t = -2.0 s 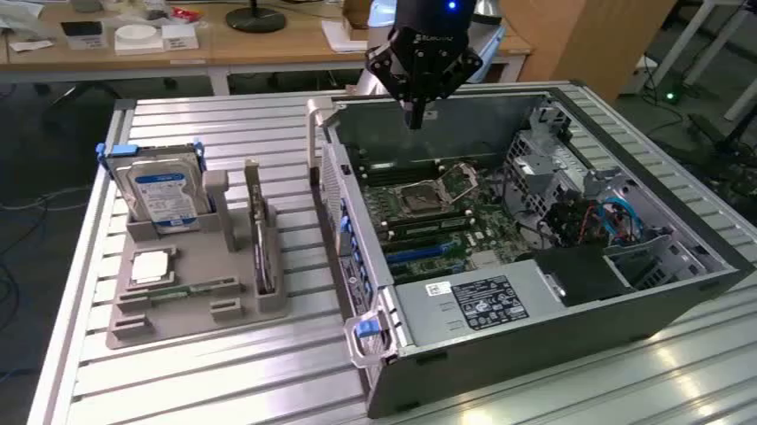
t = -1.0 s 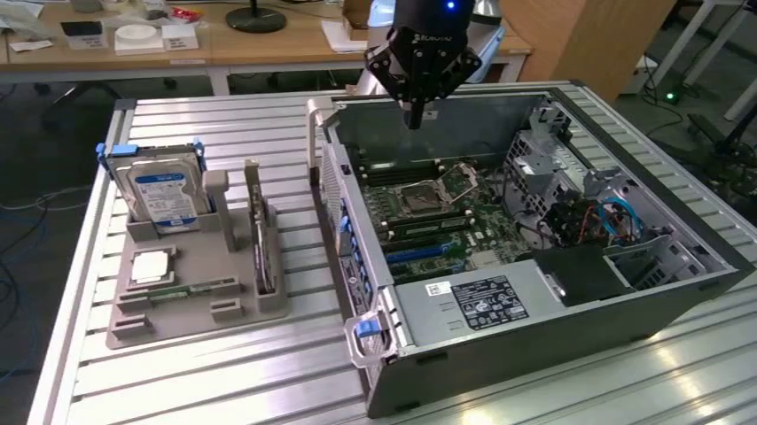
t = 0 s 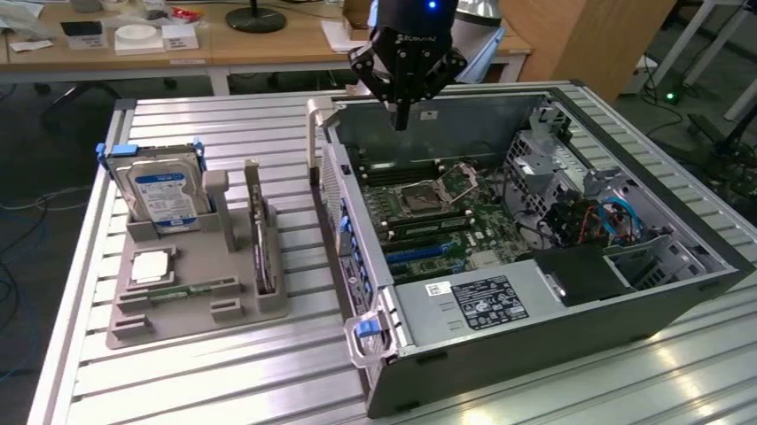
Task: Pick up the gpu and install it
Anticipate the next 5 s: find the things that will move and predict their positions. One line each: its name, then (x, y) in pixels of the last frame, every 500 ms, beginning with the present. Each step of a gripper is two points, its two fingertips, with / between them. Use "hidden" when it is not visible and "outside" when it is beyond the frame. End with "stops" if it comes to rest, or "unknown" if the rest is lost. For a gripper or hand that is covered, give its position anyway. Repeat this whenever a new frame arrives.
gripper: (398, 126)/(397, 126) (391, 126)/(391, 126) (385, 127)/(385, 127) (379, 127)/(379, 127) (374, 128)/(373, 128) (369, 128)/(368, 128) (364, 129)/(363, 129) (359, 129)/(358, 129) (353, 130)/(352, 130) (347, 130)/(347, 130) (341, 131)/(341, 131)

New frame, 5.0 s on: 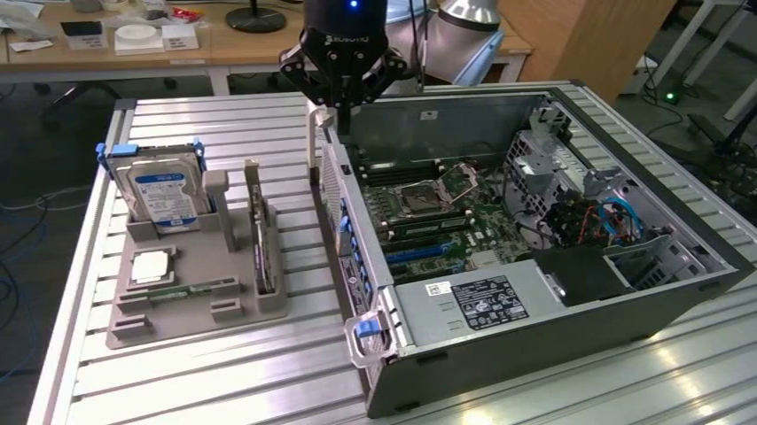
gripper: (341, 131)/(341, 131) (336, 131)/(336, 131) (330, 132)/(329, 132) (324, 132)/(323, 132) (317, 133)/(316, 133) (310, 134)/(309, 134) (303, 134)/(302, 134) (295, 135)/(295, 135) (288, 136)/(287, 136) (281, 136)/(280, 137) (273, 137)/(273, 137)

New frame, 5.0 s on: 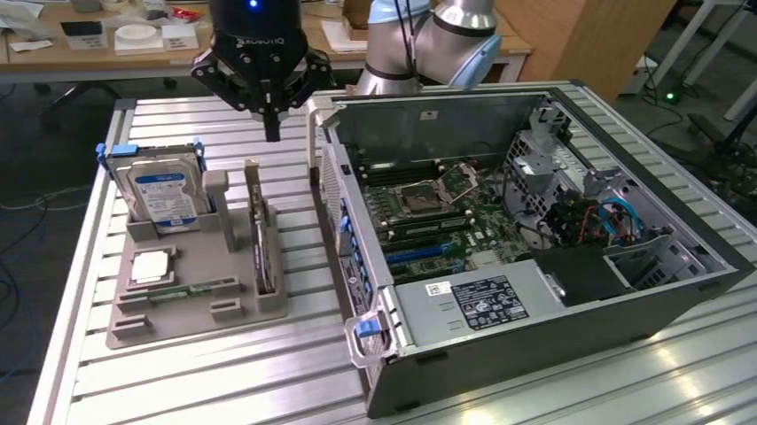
gripper: (273, 137)/(273, 137) (266, 138)/(265, 138) (258, 139)/(257, 139) (250, 140)/(249, 140) (240, 141)/(239, 141) (233, 142)/(232, 142) stops

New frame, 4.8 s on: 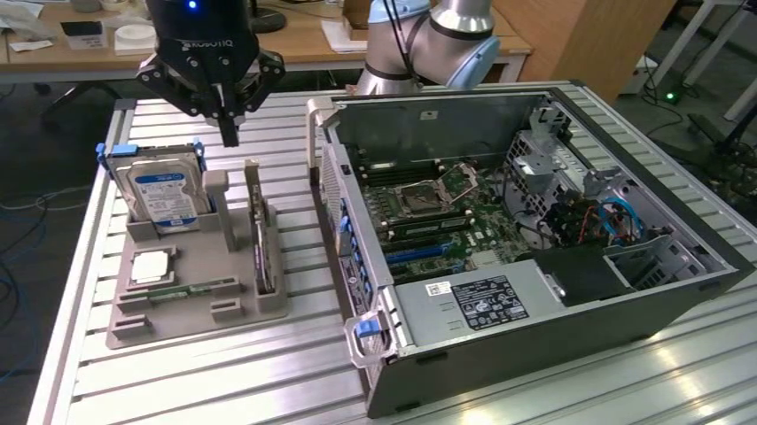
gripper: (231, 142)/(231, 142) (234, 142)/(228, 143) (246, 140)/(215, 143) (251, 140)/(209, 144) (253, 142)/(206, 148) (253, 148)/(207, 153) (254, 152)/(208, 157) (255, 158)/(209, 163) (257, 164)/(211, 170) (258, 171)/(213, 176) (258, 176)/(213, 182)

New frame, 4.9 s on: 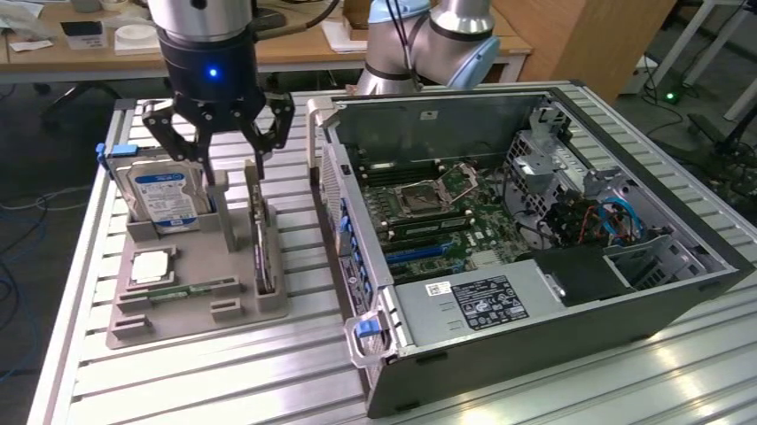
gripper: (258, 175)/(213, 181) (258, 180)/(214, 186) (259, 184)/(215, 190) (261, 189)/(218, 195) (262, 195)/(220, 201) (263, 201)/(222, 207) (265, 206)/(223, 212) (268, 210)/(227, 215) (271, 213)/(231, 219) (272, 218)/(233, 224) (273, 223)/(234, 228)

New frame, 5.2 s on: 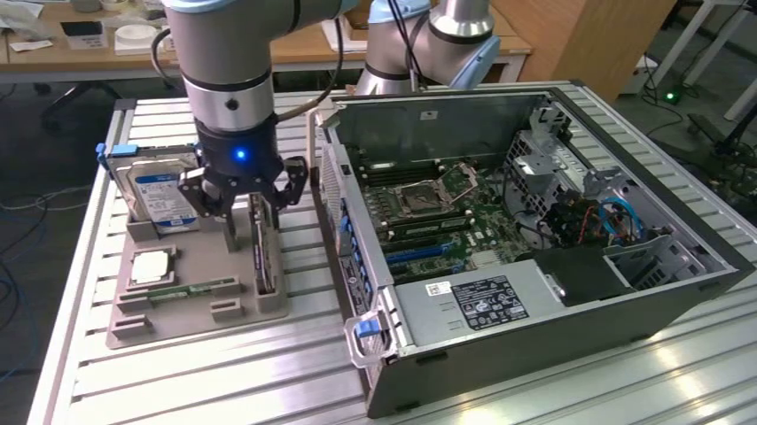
gripper: (273, 225)/(234, 230) (274, 229)/(235, 235) (275, 234)/(237, 239) (276, 238)/(238, 243) (277, 242)/(239, 247) (277, 246)/(241, 251) (278, 247)/(241, 252) (275, 248)/(244, 252) (270, 249)/(249, 252) stops

